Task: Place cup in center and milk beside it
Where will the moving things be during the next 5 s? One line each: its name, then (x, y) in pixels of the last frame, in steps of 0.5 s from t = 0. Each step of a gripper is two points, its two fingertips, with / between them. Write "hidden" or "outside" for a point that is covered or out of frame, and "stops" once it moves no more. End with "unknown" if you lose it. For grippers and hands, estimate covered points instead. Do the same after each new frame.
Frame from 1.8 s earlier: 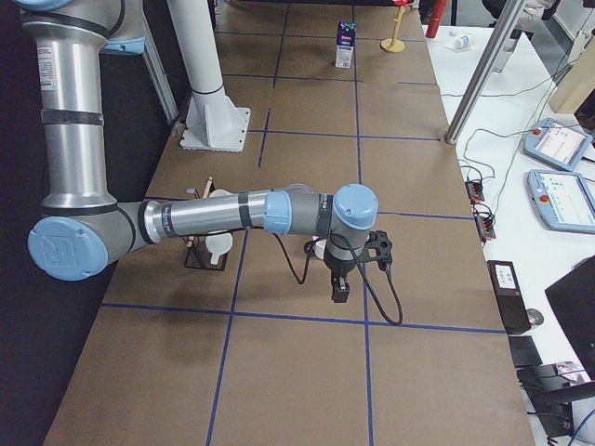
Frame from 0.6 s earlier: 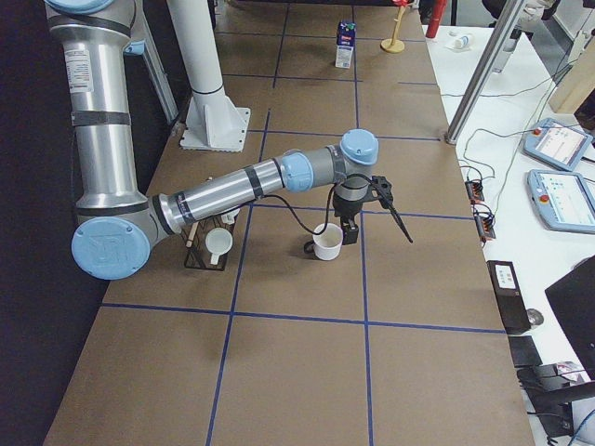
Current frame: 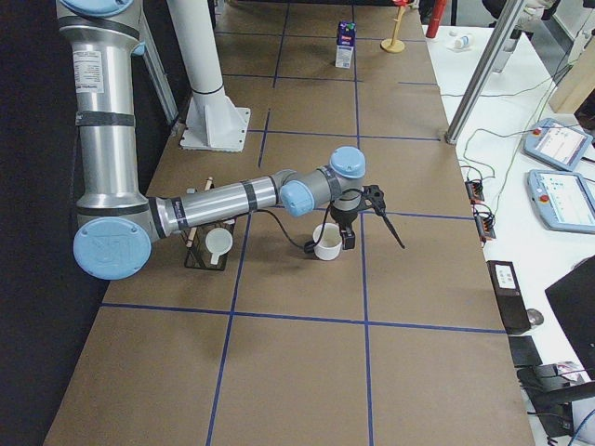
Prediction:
white cup with dark handle: (326, 242) (326, 242) (326, 242) (326, 242) (326, 242) (326, 242) (330, 227) (337, 194) (344, 162) (342, 149) (340, 137)
robot's right gripper: (339, 223)/(346, 247) (335, 229)/(342, 253) (332, 237)/(339, 260) (329, 242)/(336, 266) (329, 245)/(335, 263) (333, 253)/(333, 254) (336, 246)/(337, 248) (347, 214)/(348, 215) (344, 167)/(344, 168) (342, 133)/(342, 134) (340, 132)/(339, 133)

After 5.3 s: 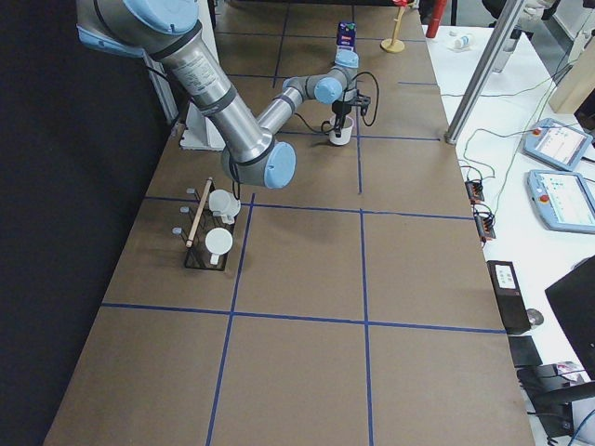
robot's left gripper: outside/(329, 5) outside/(329, 5) outside/(329, 4) outside/(333, 3) outside/(346, 1) outside/(350, 1) (347, 8)/(345, 16) (345, 21)/(343, 30) (347, 27)/(346, 35) (348, 32)/(346, 37) (352, 31)/(351, 36)
robot's right gripper: (338, 136)/(338, 137) (337, 138)/(337, 138) (345, 124)/(342, 134) (367, 119)/(366, 137) (371, 160)/(379, 182) (342, 226)/(352, 254) (331, 242)/(341, 271) stops

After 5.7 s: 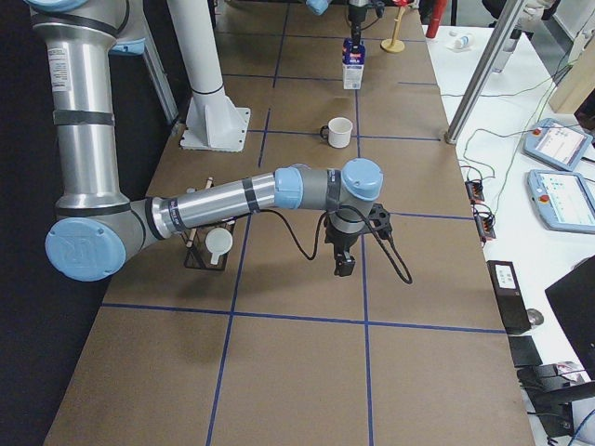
blue and white milk carton: (352, 64) (348, 78) (344, 91) (340, 104) stops
robot's left gripper: (354, 51)/(355, 55) (349, 81)/(350, 86) (341, 91)/(342, 97) (339, 88)/(340, 99) (348, 60)/(347, 72) (359, 19)/(354, 29) outside outside stops
robot's right gripper: (329, 243)/(338, 272) (328, 244)/(337, 273) (327, 245)/(336, 274) (327, 245)/(336, 274) (327, 244)/(336, 274) (322, 250)/(330, 280) (313, 263)/(317, 295) stops

